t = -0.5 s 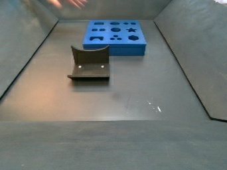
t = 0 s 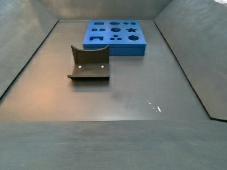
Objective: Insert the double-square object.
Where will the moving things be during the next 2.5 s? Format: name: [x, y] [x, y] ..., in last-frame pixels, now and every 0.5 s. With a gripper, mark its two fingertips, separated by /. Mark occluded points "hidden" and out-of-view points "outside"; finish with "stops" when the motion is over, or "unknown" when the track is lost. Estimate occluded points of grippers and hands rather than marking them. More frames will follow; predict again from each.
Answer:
purple double-square peg: hidden [106, 3] [100, 14] [100, 16] [98, 19] [97, 24]
robot gripper: outside outside [91, 11]/[108, 12] [91, 13]/[108, 14] [90, 17]/[106, 18] [89, 21]/[105, 22]

